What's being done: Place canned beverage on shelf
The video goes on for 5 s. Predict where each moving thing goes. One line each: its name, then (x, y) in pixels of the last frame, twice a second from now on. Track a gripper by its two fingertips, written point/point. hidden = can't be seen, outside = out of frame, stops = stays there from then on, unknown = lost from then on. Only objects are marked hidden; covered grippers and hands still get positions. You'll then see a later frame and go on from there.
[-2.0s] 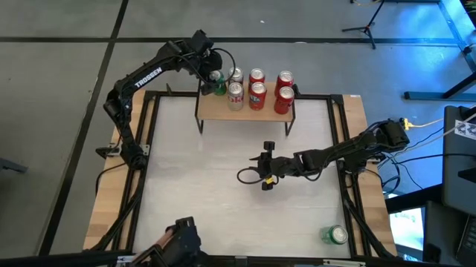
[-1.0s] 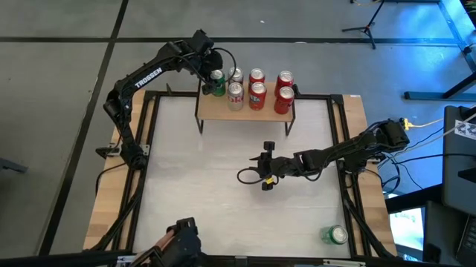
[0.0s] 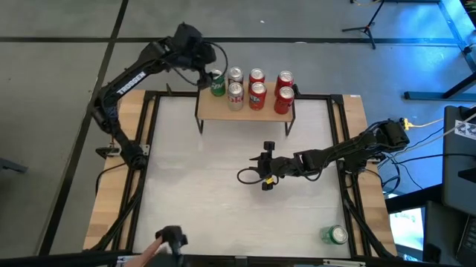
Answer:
green soda can: (334, 235) (334, 235) (334, 235) (334, 235) (334, 235) (334, 235) (335, 235) hidden hidden hidden (254, 174)
robot's left gripper: (215, 57)/(218, 74) (209, 79)/(209, 99) (210, 138)/(209, 158) (223, 183)/(220, 204) (234, 196)/(231, 217) (235, 199)/(232, 220) (234, 200)/(231, 221) (234, 200)/(231, 221) (235, 199)/(232, 220) (234, 203)/(233, 222) (235, 197)/(236, 216)
robot's right gripper: (249, 166)/(250, 160) (247, 166)/(248, 160) (249, 180)/(249, 167) (282, 213)/(280, 192) (320, 239)/(325, 221) (336, 240)/(344, 223) (333, 244)/(341, 227) (331, 244)/(339, 227) (318, 239)/(323, 224) (288, 220)/(291, 204) (264, 184)/(267, 169)

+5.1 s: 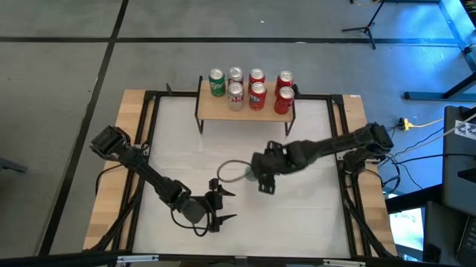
robot's left gripper: (236, 196)/(237, 215) (237, 190)/(237, 207) (237, 189)/(238, 206) (237, 188)/(239, 205) (244, 174)/(250, 190) (250, 158)/(258, 173) (259, 158)/(266, 174) (258, 156)/(267, 171) (261, 161)/(267, 178) (259, 157)/(265, 173) (258, 158)/(265, 173)
robot's right gripper: (260, 179)/(263, 164) (257, 174)/(259, 160) (254, 176)/(254, 158) (273, 182)/(273, 161) (283, 182)/(286, 162) (284, 180)/(287, 161) (283, 181)/(286, 162) (283, 182)/(286, 163) stops

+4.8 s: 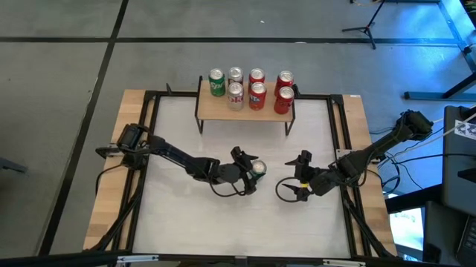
green soda can: (257, 171) (257, 170) (259, 171) (243, 151) (228, 132) (212, 113) (214, 108) (216, 102) (218, 97) stops
robot's left gripper: (259, 158)/(265, 173) (258, 158)/(264, 173) (259, 160)/(264, 173) (251, 160)/(254, 175) (219, 126)/(221, 142) (216, 103)/(215, 118) (218, 90)/(219, 104) (220, 89)/(221, 102) (220, 86)/(221, 101) stops
robot's right gripper: (282, 184)/(285, 165) (282, 184)/(285, 165) (282, 184)/(285, 165) (282, 185)/(285, 166) (282, 184)/(284, 164) (279, 174)/(284, 156) stops

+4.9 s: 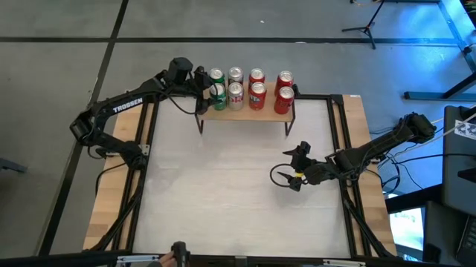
robot's left gripper: (220, 84)/(222, 99) (220, 81)/(223, 96) (219, 81)/(223, 94) (218, 78)/(223, 92) (212, 79)/(216, 95) (211, 135)/(210, 145) (206, 131)/(208, 138) (221, 117)/(223, 123) (223, 106)/(226, 112) (220, 103)/(224, 108) (213, 98)/(218, 103)
robot's right gripper: (277, 172)/(283, 154) (277, 172)/(283, 154) (277, 172)/(283, 154) (277, 172)/(283, 154) (277, 172)/(282, 154) (274, 170)/(279, 152) (275, 149)/(279, 139) (275, 144)/(279, 135) stops

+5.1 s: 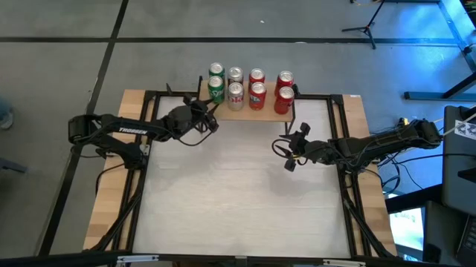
robot's left gripper: (214, 99)/(218, 104) (221, 112)/(225, 117) (221, 146)/(221, 152) (208, 158)/(208, 158) (198, 157)/(198, 157) (193, 157)/(193, 157) (187, 160)/(187, 160) (187, 156)/(187, 156) stops
robot's right gripper: (276, 145)/(279, 136) (275, 146)/(279, 138) (274, 150)/(276, 142) (279, 149)/(279, 149) (293, 148)/(293, 148) (296, 150)/(296, 149) (297, 161)/(297, 161) stops

